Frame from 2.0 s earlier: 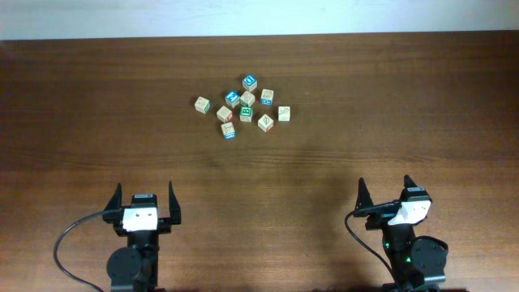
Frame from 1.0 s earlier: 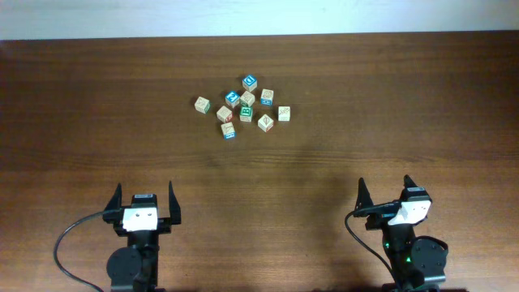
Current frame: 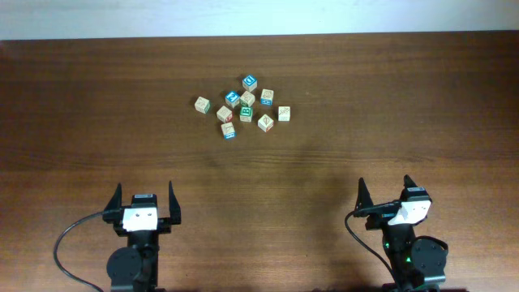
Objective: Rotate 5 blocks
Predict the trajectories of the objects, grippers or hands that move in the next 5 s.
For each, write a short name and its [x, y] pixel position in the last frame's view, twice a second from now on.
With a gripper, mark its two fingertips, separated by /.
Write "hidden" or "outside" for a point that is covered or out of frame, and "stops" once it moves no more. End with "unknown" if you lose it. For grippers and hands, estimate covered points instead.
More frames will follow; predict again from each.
robot's left gripper: [121, 185]/[167, 183] [121, 185]/[167, 183] [121, 185]/[167, 183] [121, 185]/[167, 183] [118, 182]/[166, 180] [117, 181]/[165, 179] [111, 177]/[161, 175] [110, 143]/[161, 145] [113, 141]/[163, 143] [116, 139]/[165, 142] [126, 117]/[173, 125]
robot's right gripper: [363, 179]/[404, 176] [363, 179]/[404, 176] [363, 179]/[404, 176] [363, 179]/[404, 176] [363, 179]/[404, 176] [363, 178]/[405, 175] [364, 177]/[406, 174] [366, 175]/[408, 172] [367, 174]/[409, 171] [366, 175]/[409, 172] [359, 149]/[400, 145]

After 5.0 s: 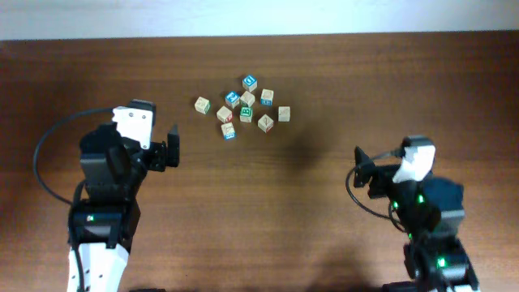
cream picture block: [284, 114] [284, 114] [284, 114] [284, 114] [284, 114] [284, 114] [284, 114] [284, 114] [286, 125] [292, 154] [295, 174]
robot's left gripper: [126, 117]/[173, 125] [139, 125]/[183, 131] [128, 119]/[172, 113] [130, 119]/[173, 112] [132, 120]/[174, 112] [132, 118]/[173, 110] [135, 115]/[175, 107] [138, 118]/[176, 110] [138, 119]/[177, 111] [142, 122]/[181, 113] [142, 122]/[181, 113]
robot's right gripper: [359, 149]/[400, 145] [332, 126]/[367, 122] [293, 101]/[328, 98] [279, 95]/[310, 94] [281, 98]/[312, 97] [281, 97]/[312, 97] [279, 101]/[303, 104] [276, 110]/[290, 111] [284, 115]/[290, 115] [286, 149]/[292, 149] [290, 168]/[301, 169]

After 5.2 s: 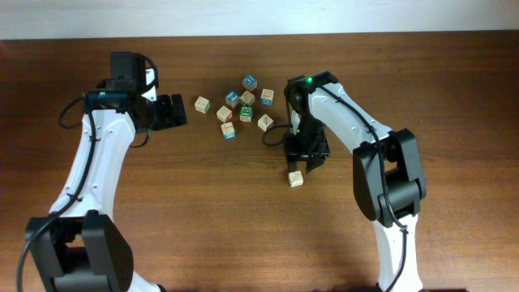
red Y block: [265, 122] [265, 122] [265, 122] [265, 122] hidden hidden [275, 151] [275, 205] [270, 257] [268, 280] [269, 281]
robot's left gripper: [142, 122]/[181, 113] [114, 98]/[154, 84] stops
robot's right gripper: [290, 171]/[305, 172] [261, 101]/[278, 103] [256, 116]/[271, 120] [260, 123]/[273, 126] [262, 147]/[274, 146] [264, 123]/[274, 122] [272, 149]/[280, 149] [268, 170]/[274, 168] [261, 163]/[269, 161] [277, 162]/[293, 157] [252, 276]/[275, 256]

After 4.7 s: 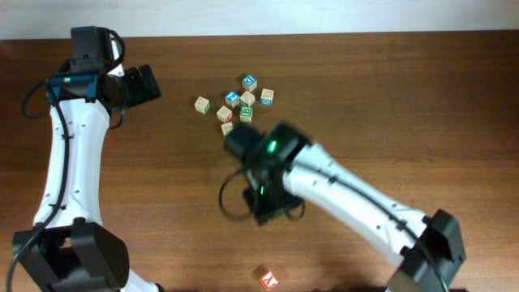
red Y block: [268, 280] [270, 281] [266, 232] hidden [269, 184] [269, 184] [269, 184] [269, 184] [270, 184] [273, 184] [276, 184]
cream block with blue side: [228, 131] [228, 131] [228, 131] [228, 131] [228, 131] [228, 131] hidden hidden [254, 180] stops
robot's right gripper: [260, 216]/[278, 207] [256, 289]/[276, 270] [271, 261]/[277, 257] [255, 189]/[264, 188] [264, 179]/[277, 179] [227, 119]/[247, 117] [215, 130]/[230, 125] [234, 160]/[243, 158] [252, 190]/[267, 189] [233, 95]/[250, 95] [239, 102]/[254, 103]

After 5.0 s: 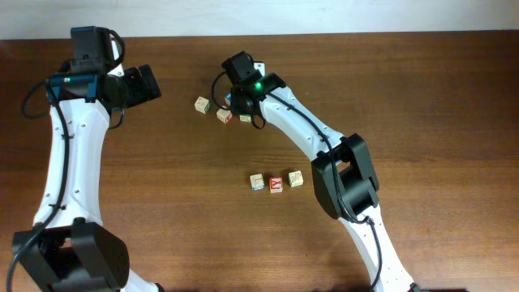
green B block: [246, 114] [235, 147] [240, 175] [247, 185] [247, 185] [247, 185] stops
cream block with red side: [225, 114] hidden hidden hidden [223, 117] [224, 125] [225, 139] [226, 153] [227, 167] [229, 181] [232, 186]
robot's right gripper: [239, 102]/[254, 103] [236, 123]/[245, 122] [237, 183]/[250, 181] [221, 137]/[240, 136] [221, 105]/[234, 108] [215, 114]/[230, 117] [221, 158]/[233, 158] [219, 185]/[239, 181] [224, 160]/[235, 158] [216, 190]/[226, 186] [229, 189]/[243, 183]

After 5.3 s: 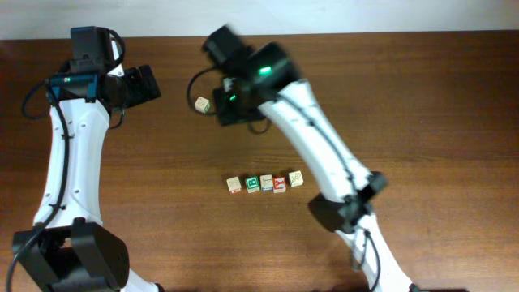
cream picture block: [295, 178] [295, 178] [295, 178] hidden hidden hidden [295, 179] [293, 180] [282, 181] [276, 183] [274, 183]
red Y block: [279, 184] [279, 184] [279, 184] [279, 184] [277, 183] [271, 183] [265, 184] stops
cream block with blue side: [266, 182] [266, 182] [266, 182] [266, 182] [264, 182] [258, 183] [253, 183] stops
green B block: [252, 184] [252, 184] [252, 184] [252, 184] [252, 184] [247, 184] [241, 184] stops
robot's left gripper: [112, 99]/[152, 85] [126, 103]/[159, 91] [155, 133]/[189, 119] [154, 133]/[190, 119] [154, 133]/[191, 118] [155, 133]/[193, 119] [171, 136]/[211, 124] [169, 132]/[206, 122] [168, 135]/[206, 124] [167, 138]/[206, 127] [161, 99]/[169, 98]
robot's right gripper: [223, 118]/[241, 115] [351, 131]/[359, 132] [284, 191]/[290, 191] [281, 189]/[287, 189] [279, 185]/[285, 186] [271, 186]/[277, 186] [266, 174]/[276, 173] [309, 171]/[317, 170] [292, 180]/[299, 181] [284, 187]/[291, 187] [267, 147]/[273, 146]

